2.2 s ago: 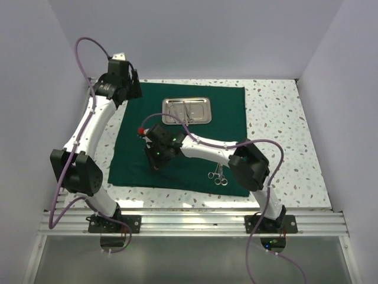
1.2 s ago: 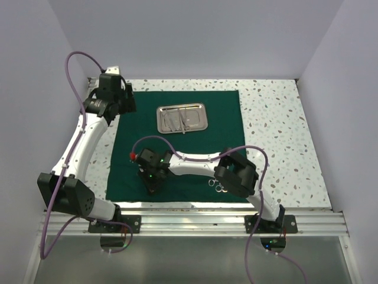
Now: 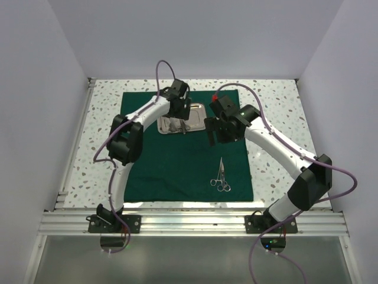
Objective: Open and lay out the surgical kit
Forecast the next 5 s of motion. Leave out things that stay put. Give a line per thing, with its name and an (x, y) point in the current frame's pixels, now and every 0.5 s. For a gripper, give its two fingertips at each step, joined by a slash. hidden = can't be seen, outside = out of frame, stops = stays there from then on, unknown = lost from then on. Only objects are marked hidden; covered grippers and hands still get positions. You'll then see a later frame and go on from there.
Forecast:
thin steel tweezers: (182, 122) (182, 122) (182, 120) (180, 114) (177, 145) (177, 170) stops
thin steel tweezers: (173, 121) (173, 121) (173, 121) (173, 121) (173, 121) hidden hidden (174, 137) (174, 138) (174, 136) (182, 146)
small ring-handled steel clamp: (184, 120) (184, 120) (185, 120) (191, 121) stops
robot's left gripper: (171, 117)/(185, 119) (177, 122)/(186, 124) (184, 121)/(184, 121) (184, 108)/(184, 108) (171, 144)/(171, 144) (172, 161)/(183, 160) (167, 133)/(179, 133) (170, 131)/(179, 132) (175, 133)/(178, 134) (175, 135)/(175, 135) (182, 136)/(182, 136)
robot's right gripper: (213, 145)/(232, 141) (215, 134)/(233, 132) (216, 135)/(233, 133) (214, 134)/(231, 133) (211, 133)/(228, 132) (210, 140)/(227, 139) (214, 138)/(231, 138) (220, 143)/(237, 142) stops

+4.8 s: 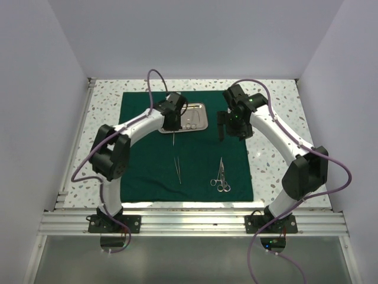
thin steel tweezers: (174, 134) (186, 155) (188, 167) stops
robot's left gripper: (175, 129)/(175, 129) (181, 166)/(181, 166) (175, 170)/(188, 169) (165, 161)/(174, 160) (147, 184)/(150, 184) (145, 194)/(149, 194) (143, 192)/(152, 192) (164, 124)/(175, 123) (162, 120)/(168, 120) (160, 120)/(165, 119) (163, 119)/(163, 119)
robot's right gripper: (222, 141)/(239, 140) (221, 145)/(239, 144) (225, 149)/(243, 148) (226, 149)/(244, 149) (225, 149)/(242, 148) (217, 135)/(234, 134) (213, 127)/(230, 128) (200, 107)/(216, 109) (214, 128)/(231, 130) (219, 133)/(236, 134) (221, 135)/(238, 135)

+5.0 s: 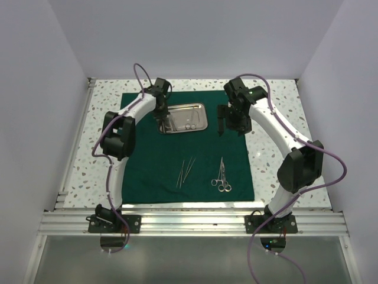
thin steel tweezers: (164, 121) (166, 114) (164, 121) (162, 124) (162, 126) (162, 122) (161, 114) (180, 163) (189, 178) stops
robot's left gripper: (163, 119)/(163, 119) (166, 103)/(167, 103) (162, 118)/(165, 118) (163, 119)/(165, 119) (161, 125)/(163, 124) (162, 126)/(162, 126) (162, 111)/(162, 111) (185, 171)/(185, 171) (188, 172)/(193, 171) (180, 121)/(190, 120) (162, 115)/(171, 114)
robot's right gripper: (221, 135)/(238, 136) (223, 141)/(241, 141) (226, 148)/(244, 148) (227, 147)/(244, 147) (227, 147)/(245, 147) (228, 148)/(245, 147) (227, 147)/(245, 147) (229, 148)/(247, 149) (235, 158)/(253, 159) (237, 166)/(255, 167) (236, 164)/(254, 166)

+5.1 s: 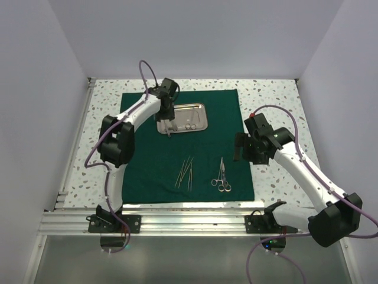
flat steel scalpel handle: (167, 126) (165, 126) (165, 126) (161, 123) (152, 146) (148, 174) stops
robot's left gripper: (161, 121)/(169, 120) (161, 131)/(168, 131) (165, 131)/(167, 130) (163, 128)/(163, 128) (149, 151)/(149, 151) (149, 179)/(149, 179) (145, 180)/(155, 178) (157, 125)/(169, 123) (166, 113)/(174, 112) (165, 130)/(171, 130) (167, 127)/(174, 127)
robot's right gripper: (235, 161)/(253, 163) (234, 158)/(252, 161) (234, 158)/(252, 160) (234, 157)/(252, 159) (234, 159)/(252, 160) (237, 164)/(254, 165) (237, 165)/(255, 166) (238, 165)/(256, 166) (243, 164)/(262, 167) (241, 161)/(260, 163) (242, 161)/(261, 163)

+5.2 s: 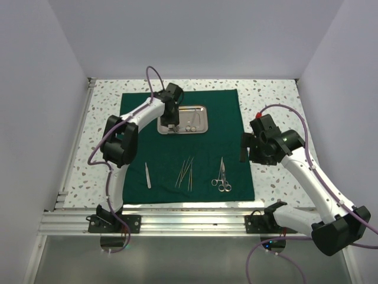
flat steel scalpel handle: (172, 122) (172, 122) (172, 123) (173, 123) (172, 123) (170, 123) (162, 123) (153, 144) (149, 169) (150, 175) (150, 175)
robot's left gripper: (169, 126)/(175, 125) (171, 127)/(176, 127) (172, 133)/(177, 132) (174, 130)/(178, 129) (170, 133)/(171, 133) (168, 131)/(170, 130) (161, 132)/(163, 132) (149, 153)/(150, 153) (149, 182)/(151, 182) (154, 166)/(163, 165) (169, 130)/(175, 130)

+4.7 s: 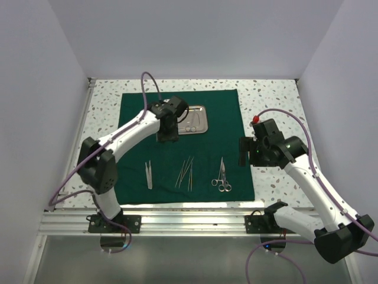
flat steel scalpel handle: hidden (175, 123) (175, 123) (175, 123) (175, 123) (174, 124) (171, 123) (158, 130) (146, 165) (145, 172) (145, 174)
robot's left gripper: (164, 141)/(172, 141) (169, 126)/(176, 126) (169, 132)/(178, 132) (170, 130)/(178, 130) (173, 130)/(178, 130) (173, 130)/(174, 129) (170, 128)/(171, 128) (157, 134)/(158, 134) (147, 172)/(148, 172) (142, 182)/(150, 181) (155, 135)/(171, 134)
robot's right gripper: (240, 164)/(259, 164) (244, 165)/(264, 166) (244, 165)/(263, 166) (244, 164)/(264, 165) (244, 164)/(264, 166) (244, 165)/(264, 166) (244, 163)/(263, 164) (243, 162)/(262, 162) (240, 162)/(259, 162) (235, 156)/(254, 156) (234, 153)/(252, 154)

